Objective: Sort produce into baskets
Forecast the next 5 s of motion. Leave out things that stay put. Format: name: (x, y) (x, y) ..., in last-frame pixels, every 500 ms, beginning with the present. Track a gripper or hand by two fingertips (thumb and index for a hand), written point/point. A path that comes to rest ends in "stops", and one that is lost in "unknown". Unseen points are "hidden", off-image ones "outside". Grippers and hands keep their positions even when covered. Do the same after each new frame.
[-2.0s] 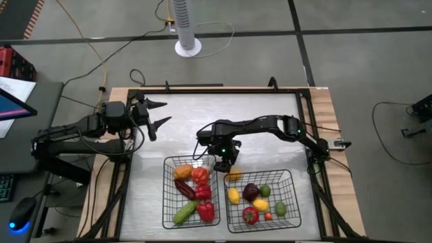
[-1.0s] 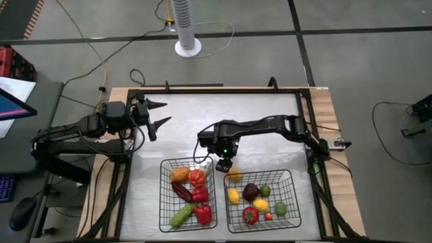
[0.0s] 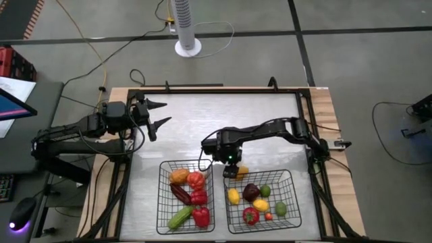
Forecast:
yellow-orange mango: (240, 173) (240, 171) (240, 171) (241, 172) (241, 172) (240, 169) (238, 165) hidden hidden (267, 181) (271, 191)
robot's left gripper: (167, 105)/(171, 117) (167, 105)/(171, 117) (167, 105)/(171, 117) (167, 105)/(171, 117) (168, 106)/(172, 117) (169, 106)/(173, 117) (169, 106)/(173, 117) (169, 105)/(173, 117) (169, 105)/(173, 117) (175, 110)/(177, 123) (178, 112)/(180, 123)
robot's right gripper: (235, 173)/(237, 162) (240, 162)/(243, 151) (239, 164)/(242, 154) (240, 164)/(243, 154) (234, 174)/(237, 161) (240, 176)/(242, 163) (242, 172)/(243, 162) (245, 158)/(248, 150) (260, 182)/(265, 171) (268, 191)/(274, 181) (273, 201)/(279, 189)

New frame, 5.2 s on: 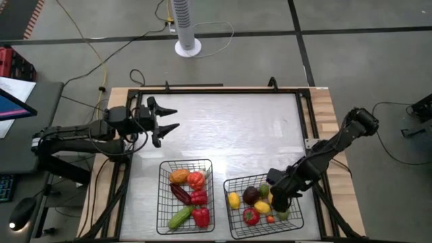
robot's left gripper: (177, 111)/(179, 123) (178, 119)/(179, 132) (166, 119)/(169, 130) (163, 121)/(166, 129) (166, 125)/(168, 132) (165, 128)/(167, 135) stops
robot's right gripper: (274, 204)/(281, 189) (269, 179)/(274, 162) (270, 161)/(274, 145) (271, 157)/(272, 140) (267, 146)/(269, 132) (266, 131)/(272, 119) stops

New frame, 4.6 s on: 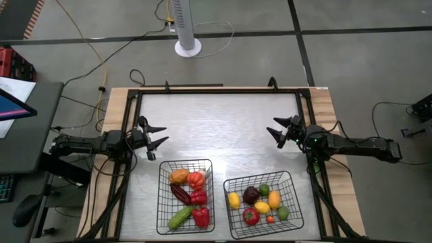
black computer mouse: (26, 211) (26, 211) (26, 211) (26, 211) (26, 211) (26, 211) (25, 212) (24, 214) (22, 218) (11, 226) (6, 230)
human hand: outside outside outside outside outside (10, 211)/(28, 196) (11, 212)/(29, 196) (10, 214)/(30, 198) (7, 217)/(25, 201) (1, 221)/(12, 209) (0, 224)/(11, 212)

